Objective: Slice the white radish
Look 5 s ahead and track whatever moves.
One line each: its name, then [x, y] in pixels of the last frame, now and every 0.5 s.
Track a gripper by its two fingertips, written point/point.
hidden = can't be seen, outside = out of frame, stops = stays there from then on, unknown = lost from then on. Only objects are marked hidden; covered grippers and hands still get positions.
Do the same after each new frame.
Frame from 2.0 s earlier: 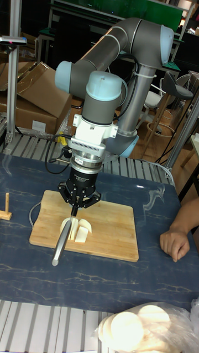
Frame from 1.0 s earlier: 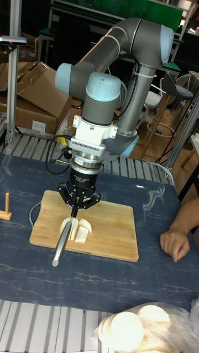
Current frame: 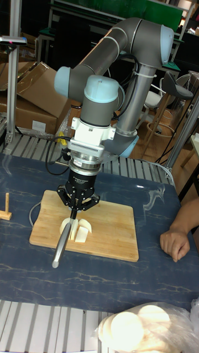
steel knife: [65, 236] [67, 238] [68, 238] [68, 239] [68, 240] [68, 241] [69, 242] [70, 242] [69, 239] [67, 235] [65, 232]
white radish slice: [74, 229] [74, 229] [74, 229] [75, 229] [75, 229] [76, 229] [77, 230] [79, 230] [77, 230] [75, 229] [75, 229]
black two-finger gripper: [72, 218]/[74, 219] [72, 219]/[75, 220] [72, 220]/[75, 220] [72, 221]/[74, 221] [72, 222]/[74, 222] [72, 223]/[75, 223] [73, 224]/[75, 224] [74, 224]/[76, 225] [73, 220]/[76, 221] [72, 216]/[75, 216] [71, 212]/[73, 213]

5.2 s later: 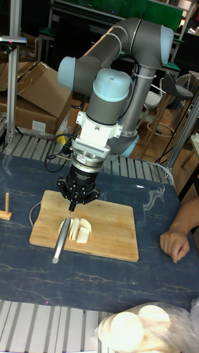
steel knife: [65, 231] [62, 228] [59, 225] [58, 225] [57, 227] [56, 230] [57, 233] [57, 235] stops
black two-finger gripper: [70, 211]/[73, 211] [70, 208]/[72, 209] [69, 206]/[72, 206] [69, 207]/[72, 208] [69, 209]/[72, 210] [69, 212]/[71, 213] [69, 215]/[71, 216] [68, 218]/[71, 218] [69, 219]/[71, 220] stops

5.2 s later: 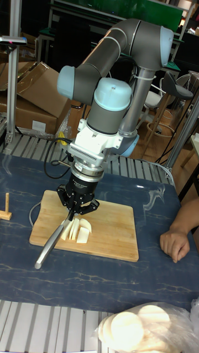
steel knife: [57, 237] [57, 237] [58, 237] [58, 237] [58, 238] [59, 239] [59, 240] [59, 241] [59, 243] [60, 245] [61, 246]
white radish slice: [75, 229] [75, 229] [75, 229] [75, 229] [75, 229] [75, 229] [75, 229] [75, 229] [76, 229] [79, 231] [82, 232]
curved white radish wedge: [86, 225] [86, 225] [86, 225] [86, 225] [86, 225] [86, 225] [86, 225] [86, 225] [86, 226] [88, 227] [90, 227]
flat white radish piece: [83, 235] [83, 235] [83, 235] [83, 235] [83, 235] [83, 235] [83, 235] [83, 235] [84, 236] [85, 237] [87, 238]
black two-finger gripper: [68, 220]/[71, 221] [69, 220]/[71, 221] [69, 220]/[71, 221] [69, 220]/[71, 221] [68, 221]/[71, 222] [68, 221]/[71, 222] [68, 223]/[71, 224] [68, 224]/[70, 225] [68, 226]/[71, 227] [68, 228]/[71, 229] [69, 230]/[72, 231]

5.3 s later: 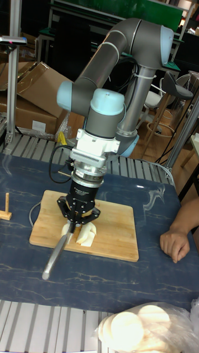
steel knife: [62, 247] [61, 245] [61, 243] [61, 242] [62, 242] [62, 241] [62, 240] [61, 238] stops
black two-finger gripper: [70, 232]/[72, 233] [70, 229]/[72, 230] [70, 227]/[72, 228] [70, 225]/[72, 226] [71, 225]/[74, 226] [72, 224]/[74, 225] [72, 223]/[75, 224] [71, 220]/[74, 221] stops

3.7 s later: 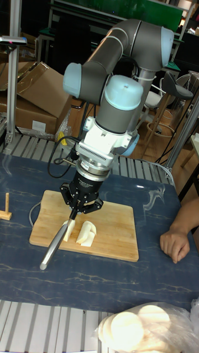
steel knife: [61, 237] [61, 237] [61, 237] [61, 237] [61, 236] [61, 236] [60, 237] [60, 238] [60, 242] stops
white radish slice: [84, 233] [84, 233] [84, 233] [84, 233] [84, 233] [84, 233] [84, 233] [84, 233] [84, 233] [85, 234] [88, 236]
flat white radish piece: [88, 239] [88, 239] [88, 239] [88, 239] [88, 239] [88, 239] [88, 239] [88, 239] [88, 239] [89, 239] [92, 241]
black two-finger gripper: [71, 219]/[73, 220] [70, 219]/[73, 220] [70, 219]/[73, 220] [70, 220]/[73, 221] [70, 219]/[72, 220] [69, 220]/[72, 221] [69, 221]/[71, 222] [68, 222]/[71, 223] [67, 226]/[70, 226] [67, 227]/[70, 228] [67, 227]/[70, 228]

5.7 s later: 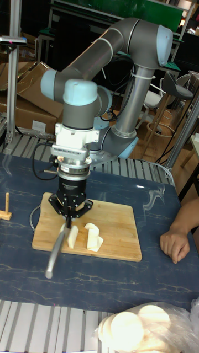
steel knife: [61, 243] [58, 237] [54, 232] [53, 233] [51, 233] [48, 234] [47, 235] stops
black two-finger gripper: [67, 227]/[70, 228] [64, 220]/[67, 221] [62, 212]/[65, 213] [62, 214]/[65, 215] [62, 216]/[65, 217] [62, 217]/[65, 218] [62, 219]/[65, 220] [62, 220]/[64, 221] stops

